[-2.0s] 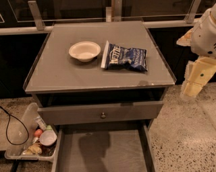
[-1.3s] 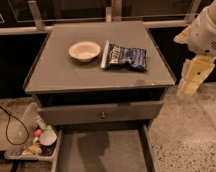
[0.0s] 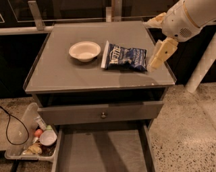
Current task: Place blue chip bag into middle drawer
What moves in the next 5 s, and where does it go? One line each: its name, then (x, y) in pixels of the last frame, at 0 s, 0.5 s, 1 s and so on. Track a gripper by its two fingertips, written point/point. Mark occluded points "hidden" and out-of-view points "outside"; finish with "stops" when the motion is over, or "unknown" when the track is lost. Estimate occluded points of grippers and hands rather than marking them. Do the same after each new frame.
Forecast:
blue chip bag: (124, 57) (124, 57) (124, 57) (124, 58) (124, 58) (124, 59) (124, 58) (126, 57) (132, 54) (138, 60) (145, 81)
robot gripper: (150, 70)/(145, 25) (139, 71)/(140, 32) (133, 73)/(137, 38) (130, 73)/(134, 44) (129, 69)/(132, 48) (129, 65)/(131, 50) (129, 63)/(131, 51) (132, 62)/(133, 49) (139, 58)/(137, 45) (146, 64)/(145, 48) (156, 85)/(154, 67)

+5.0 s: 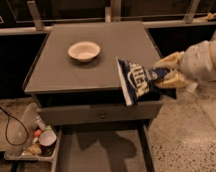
blue chip bag: (145, 81) (149, 115) (148, 126) (143, 127) (130, 130) (127, 130) (125, 132) (114, 140) (110, 141) (108, 142) (106, 144)
robot gripper: (156, 85)/(154, 67) (158, 119)/(156, 101) (156, 130)/(154, 112) (150, 131)/(149, 114) (137, 133)/(137, 120) (132, 134)/(134, 121) (130, 137)/(131, 124) (119, 144)/(122, 132) (115, 146)/(118, 135) (113, 147)/(117, 137) (111, 149)/(116, 139)

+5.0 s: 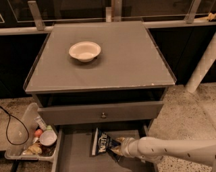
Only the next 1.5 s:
robot gripper: (111, 149)/(116, 139) (111, 149)/(116, 139) (111, 154)/(118, 137) (109, 160)/(121, 133)

